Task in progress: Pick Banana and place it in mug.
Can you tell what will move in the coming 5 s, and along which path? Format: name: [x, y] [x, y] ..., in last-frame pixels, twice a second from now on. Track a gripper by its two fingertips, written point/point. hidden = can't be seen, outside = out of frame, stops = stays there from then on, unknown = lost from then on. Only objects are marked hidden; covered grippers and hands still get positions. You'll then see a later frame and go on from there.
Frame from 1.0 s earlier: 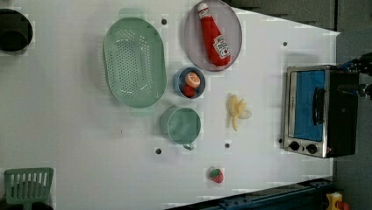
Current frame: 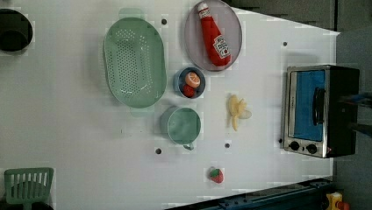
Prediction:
peeled yellow toy banana: [238, 110] [238, 110] [238, 110] [235, 112] [235, 111] [241, 112] [271, 117] [288, 118] [257, 125] [225, 133] [202, 135]
black robot gripper: [339, 99]/[349, 125] [275, 114]/[291, 127] [245, 115]/[263, 120] [234, 112]/[251, 115] [232, 108]/[239, 110] [238, 110]/[242, 112] [268, 114]/[272, 116] [285, 114]/[290, 116] [254, 121]/[258, 123] [222, 128]/[227, 130] [202, 130]/[209, 134]

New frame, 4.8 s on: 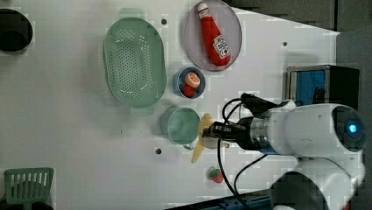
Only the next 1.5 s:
peeled yellow toy banana: [206, 137] [197, 133] [188, 130] [179, 126]
black robot gripper: [203, 132]/[208, 135] [200, 126]/[210, 132] [196, 120]/[212, 130] [192, 113]/[214, 128]

